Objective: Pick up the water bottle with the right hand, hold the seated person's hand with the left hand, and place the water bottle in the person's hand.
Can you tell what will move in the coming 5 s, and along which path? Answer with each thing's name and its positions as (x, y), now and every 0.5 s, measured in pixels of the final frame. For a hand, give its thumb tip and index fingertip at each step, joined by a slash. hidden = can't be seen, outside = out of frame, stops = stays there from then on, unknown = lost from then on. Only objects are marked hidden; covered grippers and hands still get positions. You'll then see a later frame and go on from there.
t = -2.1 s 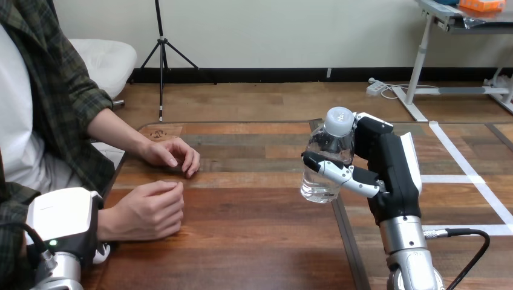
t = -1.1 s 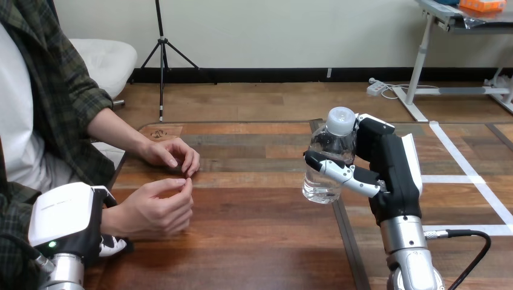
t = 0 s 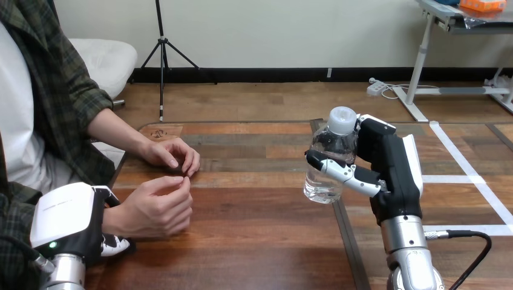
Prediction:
left robot hand: (134, 244)/(119, 205) (138, 245)/(123, 204) (141, 243)/(126, 203) (151, 237)/(135, 198) (161, 232)/(143, 193) (172, 226)/(152, 187) (184, 222)/(164, 183) (195, 219)/(175, 179) (205, 219)/(186, 177) (213, 222)/(196, 178) (219, 225)/(203, 181)
human hand on the right: (183, 179)/(188, 178) (180, 175)/(188, 177) (177, 171)/(188, 175) (184, 163)/(197, 168) (190, 156)/(205, 162) (196, 149)/(213, 155) (209, 145)/(229, 151) (222, 141)/(244, 147) (237, 142)/(259, 149) (251, 148)/(276, 159) (259, 153)/(292, 169)

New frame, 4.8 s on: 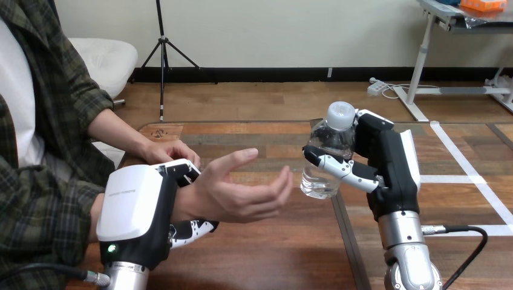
clear water bottle with white cap: (329, 151) (323, 147) (316, 136) (305, 124) (298, 115) (296, 107) (297, 105) (300, 109) (304, 119) (305, 132) (302, 141)
right robot hand: (303, 150)/(322, 128) (297, 146)/(316, 123) (290, 137)/(308, 113) (279, 127)/(298, 100) (270, 120)/(291, 90) (267, 115)/(289, 82) (268, 112)/(290, 80) (271, 116)/(293, 84) (276, 124)/(297, 94) (278, 136)/(298, 106) (274, 145)/(295, 116)
left robot hand: (217, 224)/(200, 179) (221, 227)/(205, 183) (224, 231)/(209, 187) (228, 233)/(213, 189) (232, 233)/(216, 189) (233, 233)/(218, 189) (234, 233)/(218, 189) (235, 231)/(219, 187) (237, 227)/(221, 183) (241, 224)/(224, 181) (244, 222)/(227, 178)
human hand on the right: (257, 151)/(287, 167) (261, 156)/(299, 178) (264, 160)/(309, 192) (266, 161)/(315, 195) (266, 160)/(320, 196) (263, 159)/(321, 195) (257, 161)/(327, 198) (253, 162)/(332, 198) (252, 159)/(336, 196) (256, 155)/(339, 194) (261, 150)/(340, 191)

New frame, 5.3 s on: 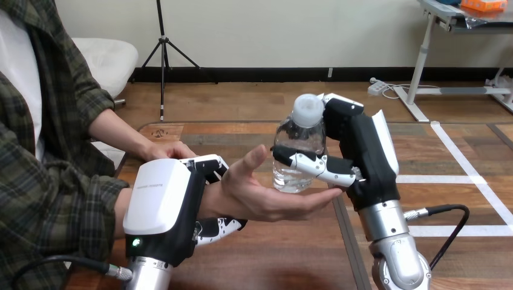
clear water bottle with white cap: (299, 146) (298, 152) (295, 156) (288, 162) (282, 169) (278, 172) (273, 174) (272, 174) (272, 174) (271, 174) (268, 174)
right robot hand: (272, 151)/(292, 122) (273, 157)/(291, 129) (269, 161)/(287, 132) (262, 170)/(277, 138) (254, 180)/(271, 144) (251, 184)/(268, 147) (246, 186)/(263, 148) (245, 187)/(261, 148) (245, 187)/(260, 148) (244, 188)/(259, 148) (241, 188)/(256, 147)
left robot hand: (246, 220)/(229, 177) (248, 220)/(230, 177) (247, 220)/(230, 177) (246, 220)/(230, 177) (245, 222)/(229, 178) (244, 226)/(228, 181) (241, 228)/(227, 182) stops
human hand on the right: (265, 147)/(341, 190) (268, 144)/(343, 189) (270, 144)/(343, 190) (274, 144)/(343, 191) (269, 144)/(341, 191) (261, 137)/(340, 199) (262, 136)/(337, 213) (262, 137)/(336, 218) (262, 137)/(335, 220) (260, 137)/(335, 221) (256, 139)/(333, 220)

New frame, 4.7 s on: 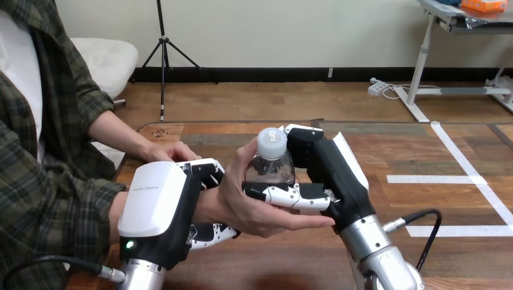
clear water bottle with white cap: (270, 174) (265, 175) (261, 180) (260, 183) (260, 178) (260, 175) (262, 174) (264, 174) (264, 178) (260, 189) (252, 191)
right robot hand: (243, 188)/(258, 148) (239, 191)/(247, 145) (235, 197)/(235, 135) (235, 199)/(243, 121) (239, 195)/(253, 112) (242, 191)/(262, 105) (246, 190)/(264, 106) (249, 189)/(265, 106) (258, 181)/(269, 106) (279, 157)/(285, 95) (304, 135)/(303, 79)
left robot hand: (239, 231)/(224, 183) (239, 232)/(224, 178) (240, 236)/(227, 164) (246, 239)/(234, 151) (259, 237)/(237, 136) (271, 236)/(242, 125) (279, 238)/(255, 124) (287, 241)/(268, 123) (287, 235)/(268, 116) (278, 220)/(260, 103) (264, 209)/(252, 95)
human hand on the right: (259, 138)/(334, 221) (253, 141)/(330, 223) (248, 147)/(325, 237) (246, 150)/(323, 251) (245, 147)/(323, 252) (245, 144)/(324, 252) (249, 145)/(325, 249) (253, 146)/(326, 245) (256, 150)/(315, 220) (255, 159)/(291, 199) (248, 160)/(274, 190)

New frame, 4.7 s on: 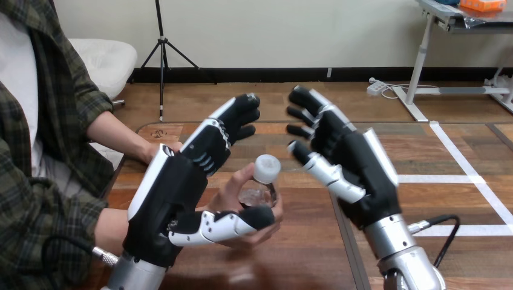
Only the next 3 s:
clear water bottle with white cap: (258, 195) (249, 188) (239, 181) (227, 173) (215, 167) (208, 166) (206, 166)
right robot hand: (290, 145)/(294, 89) (312, 129)/(309, 72) (331, 117)/(322, 60) (335, 120)/(323, 64) (341, 126)/(329, 70) (345, 131)/(337, 82) (350, 136)/(341, 91)
left robot hand: (273, 214)/(257, 98) (257, 205)/(248, 93) (244, 199)/(239, 88) (239, 199)/(230, 83) (225, 186)/(222, 75) (206, 176)/(236, 81) (184, 176)/(220, 91)
human hand on the right: (254, 164)/(280, 195) (244, 157)/(270, 188) (233, 149)/(261, 180) (219, 144)/(251, 171) (205, 147)/(238, 162) (200, 148)/(231, 162) (199, 148)/(229, 162)

